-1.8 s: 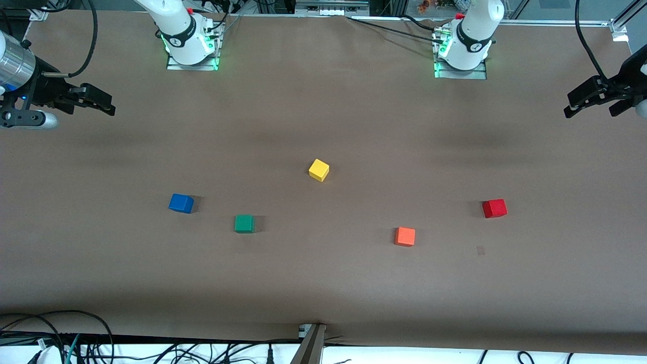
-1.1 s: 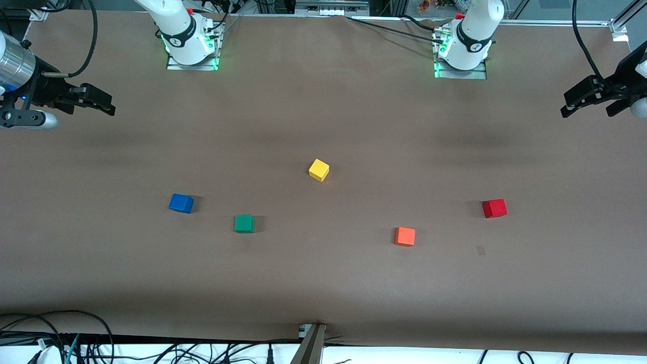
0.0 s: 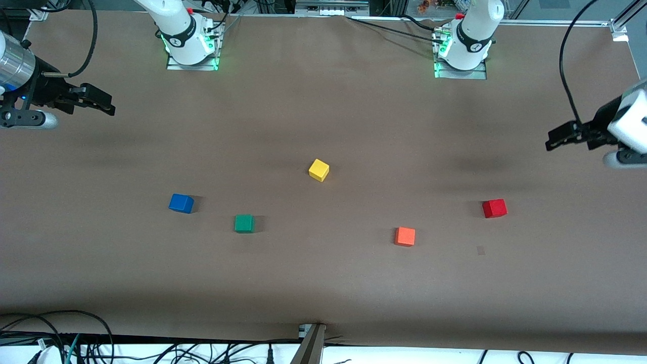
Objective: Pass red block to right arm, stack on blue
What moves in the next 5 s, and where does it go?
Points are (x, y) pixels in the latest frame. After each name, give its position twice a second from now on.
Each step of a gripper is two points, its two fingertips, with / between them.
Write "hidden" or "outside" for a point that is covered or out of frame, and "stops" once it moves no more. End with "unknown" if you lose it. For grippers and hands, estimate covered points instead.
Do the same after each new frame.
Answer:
robot's left gripper: (548, 146)/(586, 145) (541, 166)/(579, 164) (530, 173)/(566, 172) (509, 187)/(541, 186) (493, 202)/(520, 200) (487, 209)/(513, 206) (486, 209)/(511, 206) (489, 209)/(504, 208) (490, 209)/(505, 209) (494, 208)/(510, 211) (504, 205)/(519, 214)

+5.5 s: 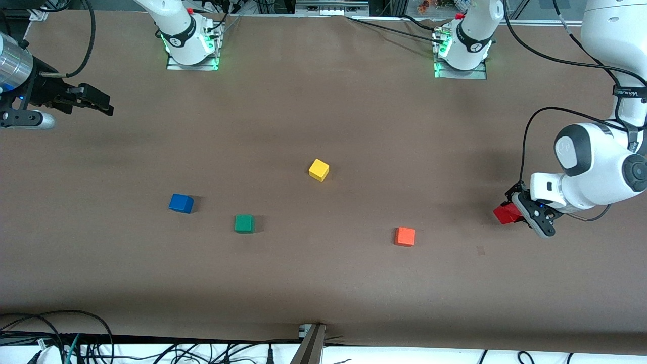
red block: (508, 212) (485, 205) (438, 195) (398, 184) (358, 174) (322, 164) (299, 157) (284, 151) stops
robot's left gripper: (503, 205)/(514, 220) (483, 197)/(489, 214) (438, 186)/(439, 204) (401, 180)/(399, 199) (359, 164)/(355, 185) (325, 153)/(321, 175) (299, 143)/(295, 165) (288, 140)/(284, 161) stops
robot's right gripper: (73, 110)/(110, 112) (73, 110)/(110, 112) (72, 110)/(109, 112) (113, 110)/(144, 109) (165, 133)/(186, 132) (211, 147)/(217, 151) (232, 152)/(229, 159) (257, 158)/(255, 166) (261, 148)/(260, 155) (274, 143)/(276, 150) (280, 146)/(282, 151)

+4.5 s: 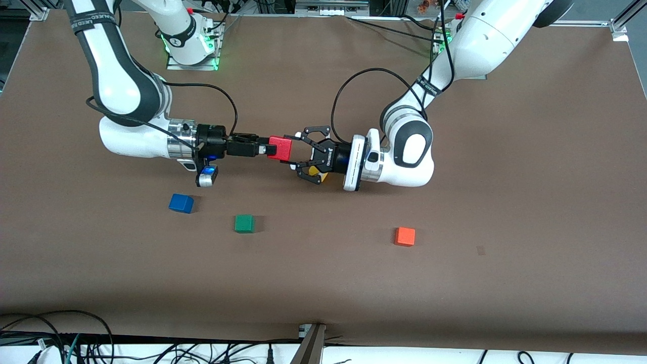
red block: (280, 149) (280, 149) (280, 149) (279, 149) (257, 154) (224, 166) (201, 179) (186, 189) (178, 197) (172, 201) (172, 201)
robot's left gripper: (283, 137)/(280, 159) (283, 138)/(280, 159) (284, 137)/(280, 162) (296, 140)/(291, 177) (331, 152)/(326, 189) (372, 156)/(364, 190) (422, 160)/(412, 191) (460, 161)/(449, 192) (493, 155)/(485, 188) (519, 130)/(519, 168) (531, 121)/(544, 158)
robot's right gripper: (274, 143)/(275, 150) (280, 146)/(282, 151) (281, 147)/(282, 150) (281, 147)/(282, 150) (260, 151)/(267, 151) (222, 167)/(235, 166) (185, 179)/(201, 178) (174, 192)/(191, 190) (170, 197)/(187, 196) (161, 202)/(178, 201) (163, 202)/(179, 201)

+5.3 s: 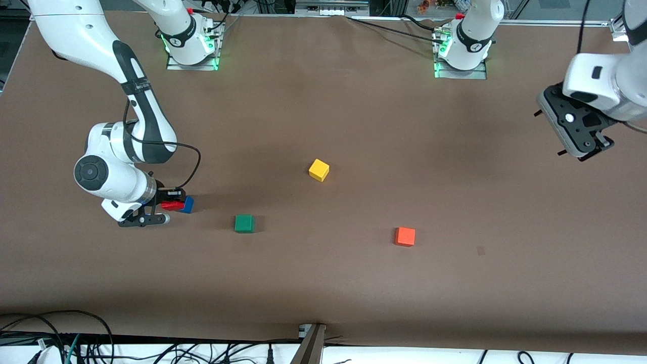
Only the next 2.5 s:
robot's left gripper: (538, 115)/(560, 151) (513, 117)/(550, 141) (519, 128)/(558, 148) (520, 129)/(561, 149) (547, 147)/(592, 164) (526, 132)/(570, 139)
robot's right gripper: (163, 201)/(180, 200) (158, 201)/(184, 199) (143, 198)/(173, 196) (91, 159)/(128, 157) (41, 124)/(81, 126) (53, 125)/(92, 126)

